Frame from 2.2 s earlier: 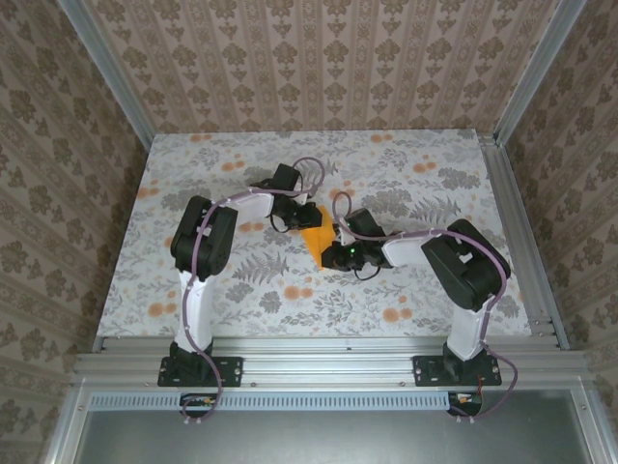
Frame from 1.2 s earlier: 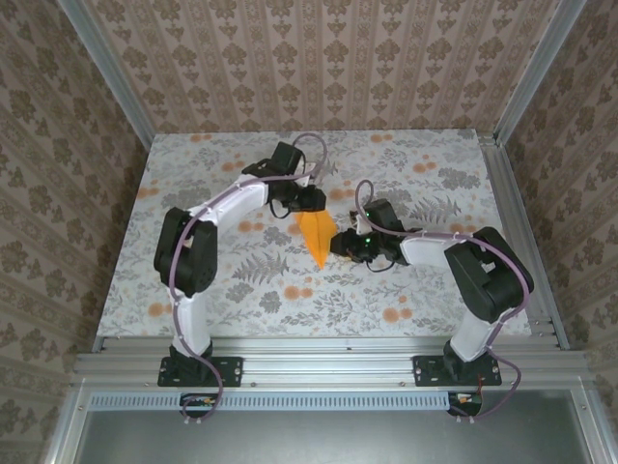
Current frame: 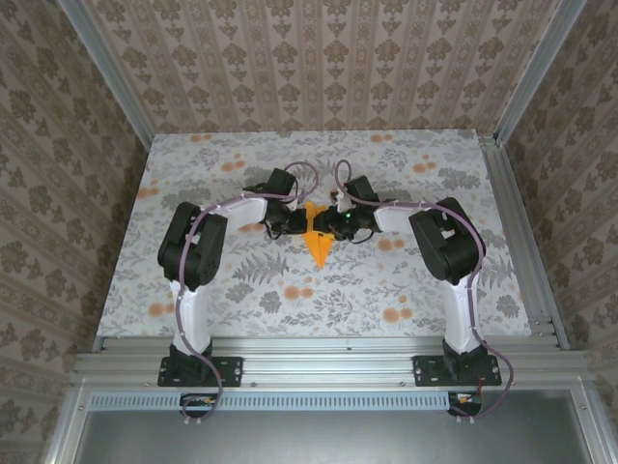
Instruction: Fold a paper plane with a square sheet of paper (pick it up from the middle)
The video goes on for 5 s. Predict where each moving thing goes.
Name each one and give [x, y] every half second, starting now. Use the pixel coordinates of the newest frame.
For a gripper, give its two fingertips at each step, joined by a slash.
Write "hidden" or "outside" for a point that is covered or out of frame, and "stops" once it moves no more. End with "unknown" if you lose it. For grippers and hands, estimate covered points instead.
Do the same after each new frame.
orange folded paper: [318, 231] [314, 221] [311, 210] [310, 202] [313, 197] [316, 196] [317, 196] [319, 198] hidden hidden [318, 231]
robot's left gripper: [301, 231]/[303, 231] [299, 230]/[302, 230] [280, 230]/[294, 225] [293, 231]/[303, 219] [306, 227]/[312, 216] [306, 233]/[314, 221] [311, 218]/[316, 208] [315, 218]/[315, 217] [290, 212]/[290, 212] [275, 229]/[276, 229] [309, 247]/[312, 252]
robot's right gripper: [311, 231]/[318, 235] [309, 237]/[312, 238] [308, 220]/[309, 220] [304, 206]/[305, 206] [310, 204]/[310, 205] [313, 199]/[313, 199] [313, 200]/[314, 200] [316, 202]/[316, 203] [329, 199]/[334, 206] [355, 200]/[362, 207] [363, 203]/[371, 211]

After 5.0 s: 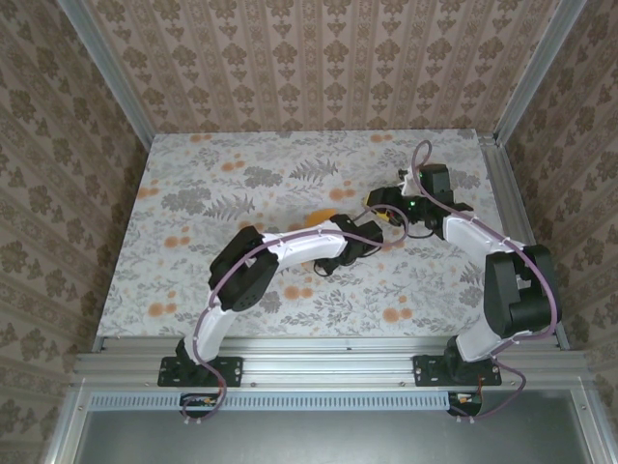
orange folded paper: [318, 231] [320, 237] [323, 241] [323, 241] [323, 241] [325, 243] stops
robot's left gripper: [309, 247]/[312, 252] [306, 250]/[322, 258] [266, 247]/[281, 244] [267, 240]/[281, 235] [273, 245]/[287, 240] [293, 248]/[305, 245] [304, 246]/[313, 242] [305, 248]/[313, 246] [308, 243]/[311, 243] [312, 241]/[313, 241] [308, 245]/[309, 245]
robot's right gripper: [363, 203]/[371, 211] [361, 214]/[370, 222] [321, 245]/[330, 248] [308, 251]/[315, 252] [324, 259]/[328, 260] stops

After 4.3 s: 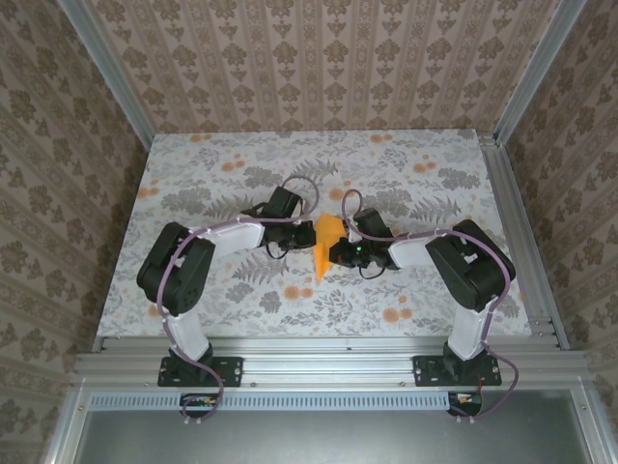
orange folded paper: [328, 244] [329, 244] [330, 244] [333, 245] [335, 246] [339, 245] [341, 245] stops
robot's left gripper: [312, 242]/[313, 242] [307, 246]/[309, 246] [312, 242]/[313, 243] [319, 242]/[320, 242] [324, 246]/[326, 246] [333, 242]/[334, 242] [335, 246]/[336, 246] [335, 249]/[336, 249] [335, 249]/[336, 249] [338, 250]/[339, 250] [341, 252]/[342, 252]
robot's right gripper: [329, 258]/[330, 259] [329, 258]/[330, 259] [330, 258]/[330, 258] [330, 258]/[331, 258] [332, 258]/[332, 258] [334, 258]/[334, 258] [336, 258]/[337, 259] [341, 257]/[342, 258] stops

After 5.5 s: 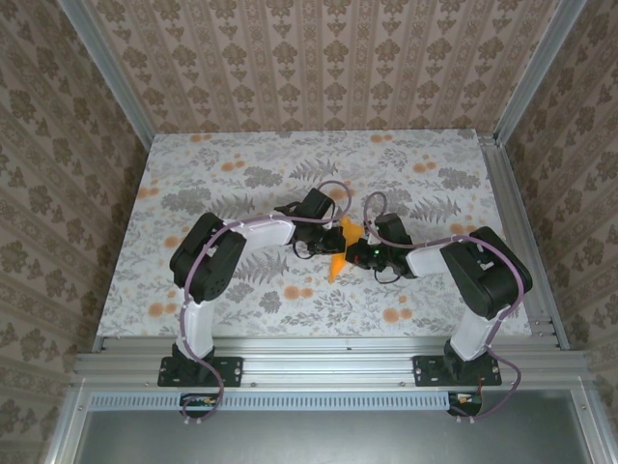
robot's left gripper: [342, 251]/[343, 251] [344, 241]/[345, 240] [346, 241]/[347, 241] [347, 246]/[348, 246] [348, 246]/[349, 245] [348, 246]/[354, 244] [349, 246]/[353, 245] [349, 247]/[353, 246] [346, 248]/[352, 247] [331, 251]/[343, 254] [325, 260]/[335, 264]
robot's right gripper: [344, 258]/[345, 258] [344, 257]/[345, 258] [344, 257]/[345, 258] [345, 257]/[346, 257] [347, 257]/[347, 257] [361, 243]/[366, 247] [357, 238]/[362, 242] [354, 238]/[358, 242] [355, 242]/[356, 242] stops

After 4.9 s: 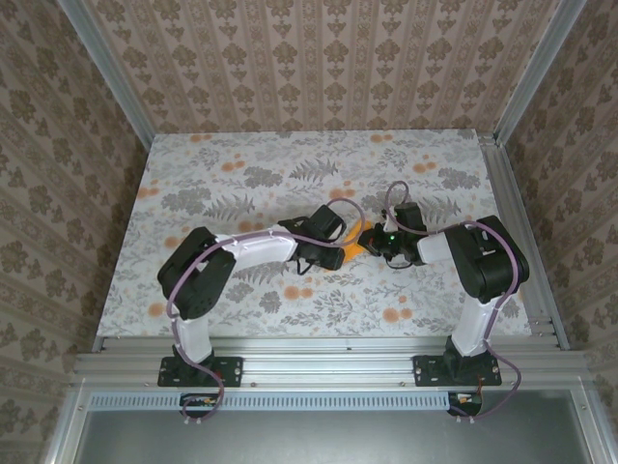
orange folded paper: [354, 244] [354, 244] [354, 244] [354, 245] [355, 249] [356, 254] [357, 258] stops
robot's right gripper: [355, 243]/[356, 243] [355, 243]/[356, 243] [352, 242]/[352, 242] [355, 248]/[356, 248] [358, 251]/[359, 251] [360, 251]/[361, 251] [362, 257]/[363, 257] [362, 264]/[363, 264] stops

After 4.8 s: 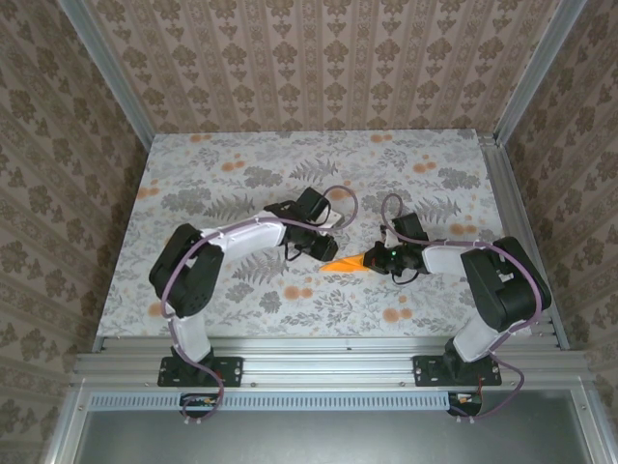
robot's left gripper: [326, 253]/[332, 256] [336, 261]/[338, 262] [337, 263]/[340, 264] [337, 265]/[342, 268] [337, 266]/[343, 269] [338, 265]/[343, 269] [338, 265]/[343, 269] [339, 265]/[344, 269] [334, 257]/[342, 263] [348, 273]/[351, 276] [346, 276]/[348, 277]

